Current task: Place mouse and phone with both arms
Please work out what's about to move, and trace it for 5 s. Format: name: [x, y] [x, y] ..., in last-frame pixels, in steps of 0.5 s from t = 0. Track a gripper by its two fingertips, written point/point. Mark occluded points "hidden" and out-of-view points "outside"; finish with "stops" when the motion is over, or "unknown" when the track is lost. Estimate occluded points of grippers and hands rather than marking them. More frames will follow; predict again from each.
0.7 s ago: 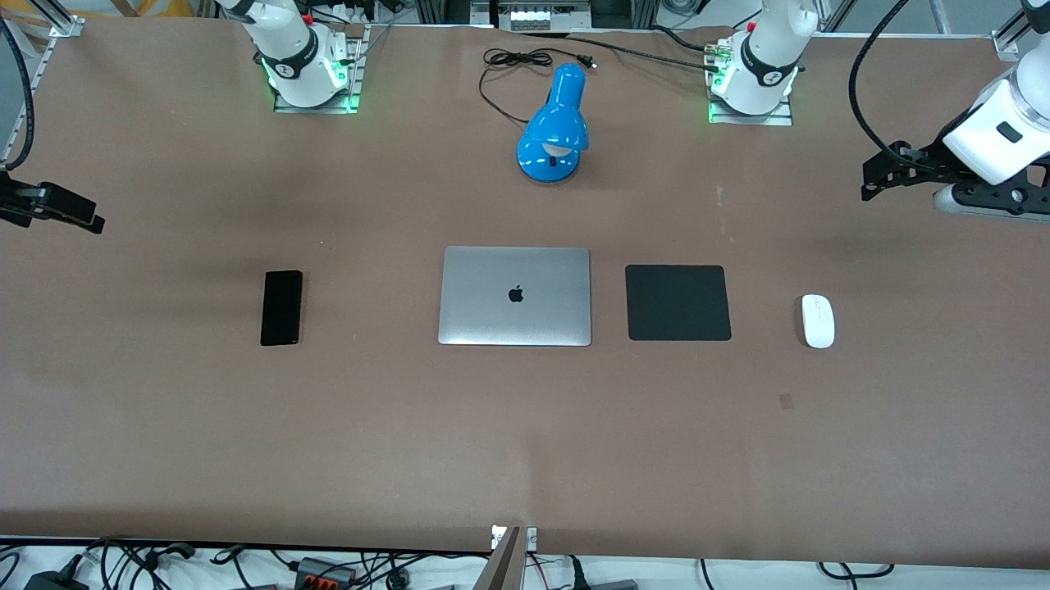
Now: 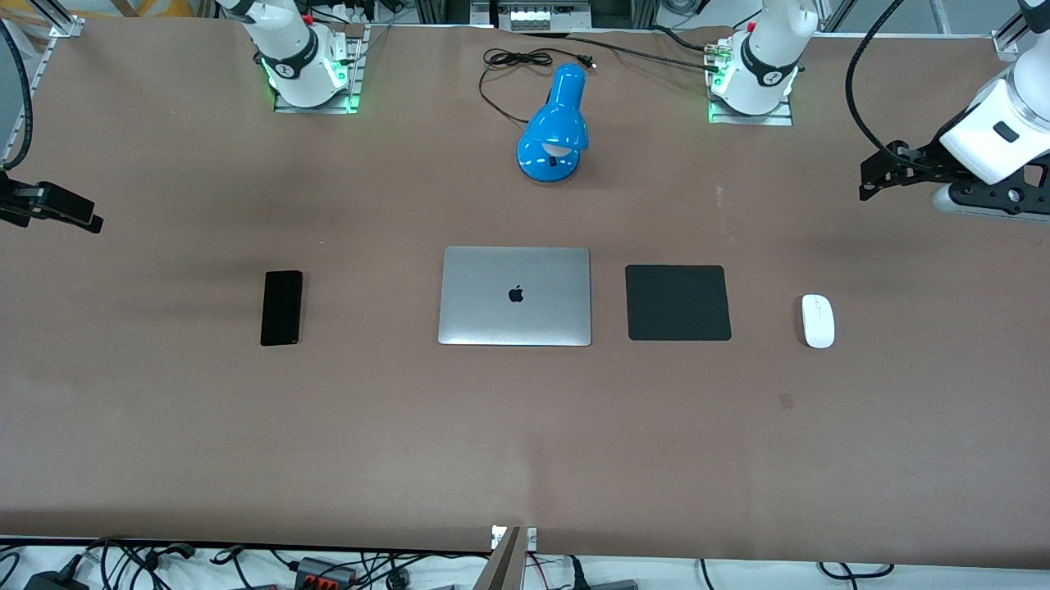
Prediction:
black phone: [282, 308] [282, 308] [282, 308] [282, 308] [282, 308] [282, 308] [282, 308] [285, 310] [364, 315] [386, 316] [388, 315]
white mouse: [817, 321] [817, 321] [817, 321] [817, 321] [817, 321] [817, 321] [817, 321] [817, 321] [817, 321] [807, 325] [749, 312]
robot's left gripper: [863, 195]/[928, 203] [863, 194]/[929, 201] [864, 194]/[930, 201] [865, 199]/[928, 204] [846, 265]/[897, 265] [820, 327]/[867, 330] [806, 323]/[850, 326] [799, 322]/[842, 326] [801, 323]/[830, 326] [797, 330]/[826, 334] [721, 300]/[750, 303]
robot's right gripper: [32, 221]/[97, 226] [79, 251]/[138, 254] [183, 306]/[233, 308] [235, 308]/[280, 310] [258, 303]/[299, 304] [264, 299]/[305, 300] [265, 298]/[305, 298] [271, 301]/[304, 301] [351, 308]/[385, 305] [370, 307]/[403, 306] [370, 307]/[411, 311]

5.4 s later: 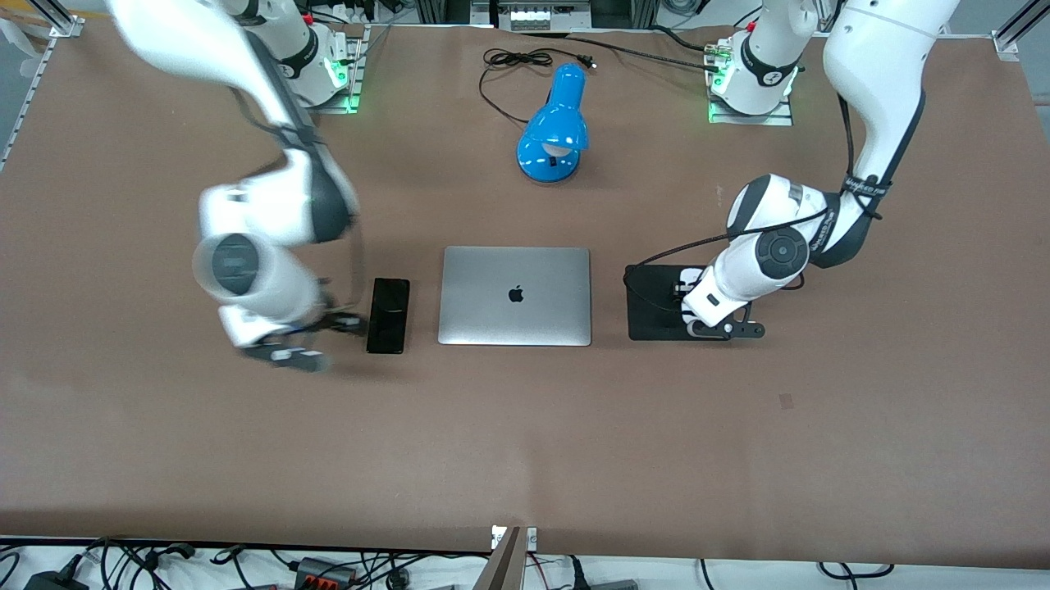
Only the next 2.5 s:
robot's left gripper: [679, 299]/[707, 301] [671, 302]/[698, 302] [667, 303]/[708, 303] [718, 300]/[771, 298] [830, 253]/[895, 261] [908, 216]/[975, 219]
robot's right gripper: [303, 319]/[350, 331] [146, 293]/[199, 305] [52, 235]/[111, 245] [34, 246]/[90, 256] [31, 219]/[90, 228] [12, 223]/[78, 227]

